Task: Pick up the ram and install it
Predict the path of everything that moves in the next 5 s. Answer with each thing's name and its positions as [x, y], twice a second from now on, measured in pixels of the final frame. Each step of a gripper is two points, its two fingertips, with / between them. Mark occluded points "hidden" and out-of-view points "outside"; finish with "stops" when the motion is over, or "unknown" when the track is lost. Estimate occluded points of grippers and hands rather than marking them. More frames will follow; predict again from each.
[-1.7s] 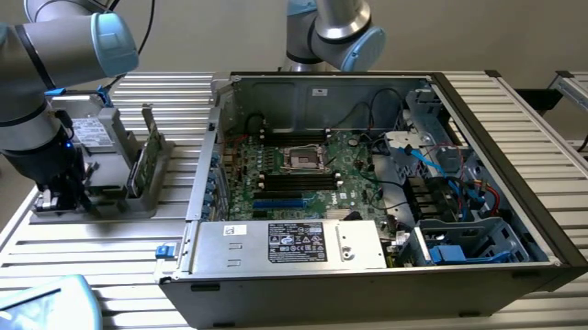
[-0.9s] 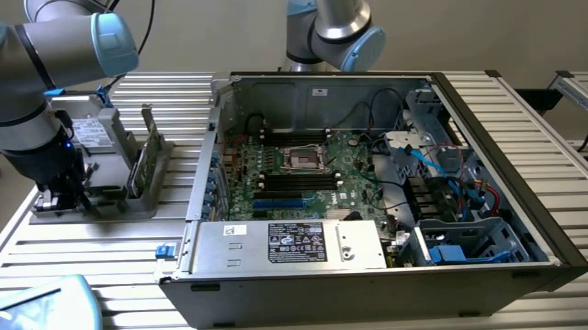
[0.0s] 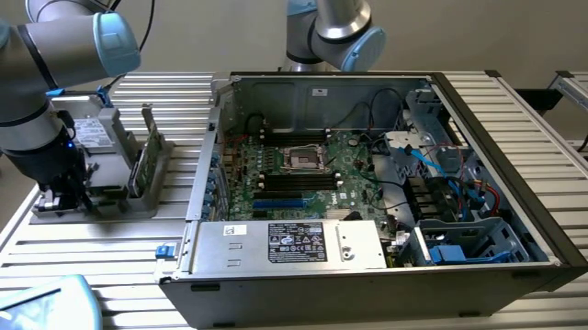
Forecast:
green RAM stick: [81, 207] [81, 207] [81, 207] [81, 207] [80, 206] [80, 204] [79, 203] [78, 203] [77, 201] [76, 199] [74, 196]

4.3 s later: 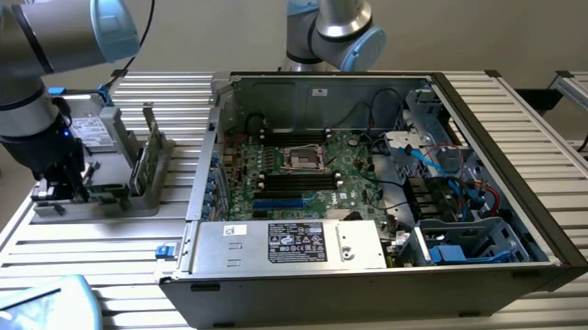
green RAM stick: [76, 201] [75, 197] [73, 194] [71, 190] [69, 181] [67, 172] [70, 164] [74, 156] [78, 148] [83, 140] [89, 133]
gripper: [80, 197]/[79, 199] [79, 196]/[78, 198] [77, 194]/[77, 196] [74, 188]/[73, 190] [72, 180]/[71, 182] [72, 171]/[71, 173] [73, 162]/[73, 164] [79, 154]/[78, 156] [85, 146]/[84, 148] [92, 138]/[91, 140] [98, 131]/[97, 132]

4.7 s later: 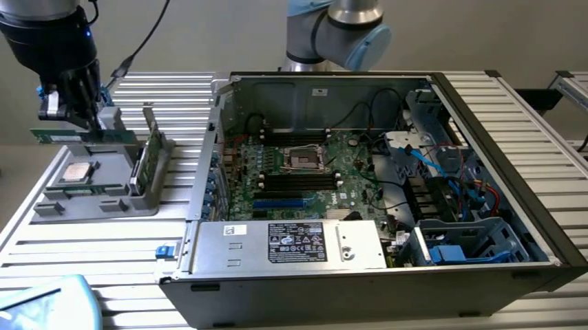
green RAM stick: [84, 137] [92, 130] [99, 124] [111, 121] [125, 120] [140, 119] [154, 119] [168, 118] [180, 118] [195, 118] [211, 118]
gripper: [94, 135]/[94, 137] [101, 128]/[100, 129] [108, 121]/[108, 123] [123, 120]/[122, 121] [138, 118]/[138, 120] [154, 117]/[153, 119] [167, 117]/[166, 119] [178, 117]/[178, 119] [192, 117]/[192, 119] [206, 117]/[206, 119] [220, 117]/[220, 119]

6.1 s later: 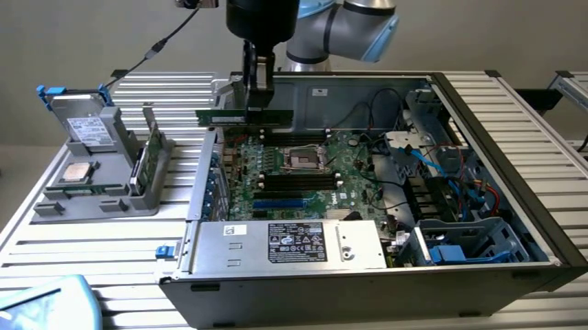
green RAM stick: [244, 117] [261, 117] [277, 117] [294, 117] [310, 116] [313, 117] [313, 118] [311, 120] [309, 125] [308, 129] [307, 133]
gripper: [255, 117]/[255, 119] [271, 117]/[271, 118] [287, 116]/[287, 118] [303, 116]/[303, 118] [319, 116]/[319, 117] [321, 115]/[322, 117] [320, 116]/[321, 118] [319, 121]/[319, 122] [317, 125]/[318, 127] [316, 129]/[317, 131] [315, 133]/[315, 134]

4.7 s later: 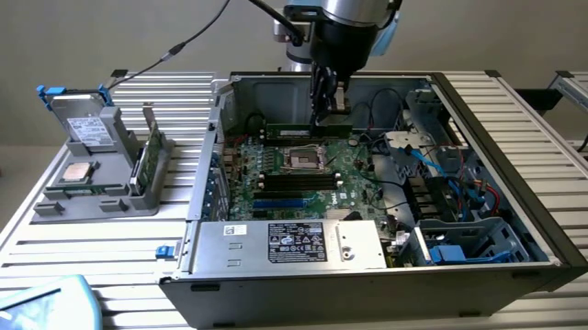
green RAM stick: [308, 131] [307, 134] [307, 136] [307, 138] [307, 138] [307, 138] [307, 139] [306, 142] [306, 146] [305, 150] [304, 154]
gripper: [315, 131]/[316, 132] [314, 134]/[314, 136] [313, 136]/[314, 138] [313, 137]/[314, 139] [313, 137]/[314, 139] [313, 137]/[314, 139] [313, 138]/[314, 140] [313, 142]/[313, 144] [312, 146]/[313, 148] [312, 150]/[312, 152] [311, 154]/[312, 155]

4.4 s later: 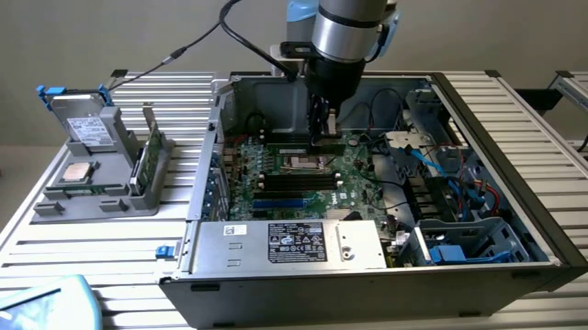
green RAM stick: [305, 149] [304, 153] [304, 157] [303, 161] [302, 164] [302, 167] [301, 170] stops
gripper: [312, 149]/[312, 151] [311, 153]/[312, 155] [310, 157]/[310, 158] [306, 160]/[307, 162] [306, 164]/[306, 165] [307, 167]/[307, 169] [307, 170]/[307, 171] stops

